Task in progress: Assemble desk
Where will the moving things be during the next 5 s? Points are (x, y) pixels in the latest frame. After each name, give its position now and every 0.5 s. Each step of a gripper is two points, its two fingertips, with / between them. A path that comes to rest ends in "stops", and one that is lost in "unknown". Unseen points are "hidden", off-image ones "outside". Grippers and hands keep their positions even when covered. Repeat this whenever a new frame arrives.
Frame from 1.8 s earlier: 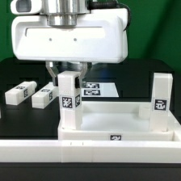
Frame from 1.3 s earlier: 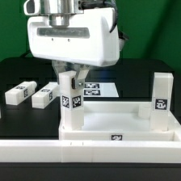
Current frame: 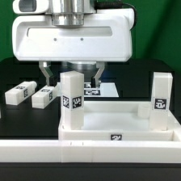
white desk top: (116, 123) (116, 123) (116, 123) (116, 123) (116, 123) (111, 123) (109, 124) stops
white desk leg: (72, 101) (72, 101) (73, 101) (73, 101) (72, 101) (65, 100) (62, 100) stops
white desk leg: (161, 101) (161, 101) (161, 101) (161, 101) (161, 101) (155, 105) (152, 107) stops
gripper: (55, 86)/(91, 86) (56, 87)/(93, 86) (58, 88)/(87, 86) (65, 88)/(81, 86) (63, 87)/(79, 87) (55, 86)/(69, 87) (53, 84)/(72, 87) (73, 65)/(102, 67) (75, 66)/(103, 68) (99, 67)/(120, 71) (102, 68)/(121, 72)

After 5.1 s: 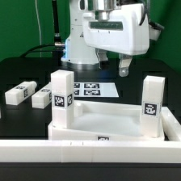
white desk top: (109, 124) (109, 124) (109, 124) (109, 124) (109, 124) (109, 124) (110, 124) (110, 124) (106, 123) (102, 121) (102, 120)
white desk leg: (62, 100) (62, 100) (62, 100) (62, 100) (62, 100) (62, 100) (63, 100) (63, 100) (60, 100) (57, 100) (66, 102)
white desk leg: (152, 107) (152, 107) (152, 107) (152, 107) (152, 107) (152, 107) (152, 107) (153, 107) (150, 105) (147, 103) (150, 99)
gripper: (104, 69)/(121, 73) (117, 74)/(124, 82) (107, 84)/(111, 93) (104, 88)/(108, 98) (111, 92)/(107, 103) (108, 99)/(104, 111) (108, 105)/(105, 117) (106, 110)/(106, 111) (106, 110)/(106, 111) (98, 104)/(98, 105) (95, 105)/(95, 106)

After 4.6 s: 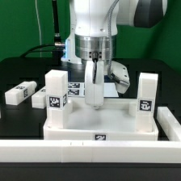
white desk top: (101, 121) (102, 120) (103, 119) (104, 113) (109, 112) (113, 110) (112, 108) (109, 107) (103, 107) (94, 105) (98, 109)
white desk leg: (57, 100) (69, 102) (81, 105) (110, 102) (131, 98) (144, 93) (147, 89) (149, 86) (144, 82) (129, 79) (102, 80)
white desk leg: (147, 102) (150, 98) (154, 93) (146, 84) (141, 79) (131, 74) hidden hidden hidden hidden hidden
gripper: (95, 104)/(95, 106) (94, 105)/(95, 106) (82, 104)/(84, 105) (75, 104)/(77, 105) (75, 104)/(78, 105) (78, 107)/(81, 107) (80, 109)/(83, 109) (79, 110)/(81, 109) (86, 112)/(88, 112) (84, 111)/(85, 111) (103, 119)/(102, 117)

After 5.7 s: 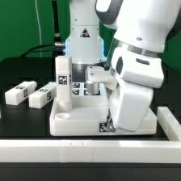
white desk top: (103, 115) (112, 119) (114, 123) (114, 124) (114, 124) (114, 124) (113, 124) (114, 123) stops
white desk leg: (64, 81) (72, 84) (74, 86) (74, 87) (74, 87) (73, 87) stops
white desk leg: hidden hidden hidden hidden (149, 89) (148, 89) (147, 89) (146, 88) stops
gripper: (111, 128)/(110, 127) (117, 137)/(117, 135) (122, 142)/(122, 140) (123, 135)/(122, 125) (109, 108)/(110, 91) (72, 72)/(78, 60) (52, 58)/(63, 49) (49, 68)/(66, 60) (49, 68)/(66, 60) (45, 67)/(62, 59) (33, 52)/(53, 44)

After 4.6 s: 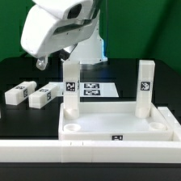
gripper: (44, 67)/(62, 59) (29, 50)/(49, 42) (27, 53)/(52, 49) (28, 58)/(56, 58) (18, 62)/(48, 62) (17, 63)/(45, 62) (13, 69)/(39, 69) (14, 73)/(38, 74) (16, 74)/(39, 75) (8, 85)/(30, 89) (9, 87)/(30, 91)

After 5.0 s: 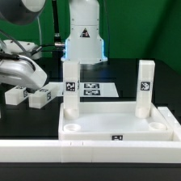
white desk top: (115, 123) (115, 123) (115, 123) (115, 123) (115, 123) (115, 123) (115, 123) (114, 123) (113, 123) (111, 123) (111, 123)
white desk leg: (72, 87) (72, 87) (72, 87) (72, 87) (72, 87) (72, 87) (72, 87) (72, 87) (73, 86) (74, 86) (75, 86)
white desk leg: (145, 87) (145, 87) (145, 87) (145, 87) (145, 87) (145, 87) (145, 87) (146, 87) (147, 88) (148, 89) (149, 89)
gripper: (9, 87)/(30, 91) (14, 88)/(36, 93) (19, 94)/(42, 99) (21, 92)/(43, 97) (21, 93)/(43, 98) (23, 92)/(45, 97) (23, 93)/(45, 99) (21, 94)/(44, 98) (20, 95)/(43, 98) (25, 96)/(48, 99) (25, 97)/(47, 101)

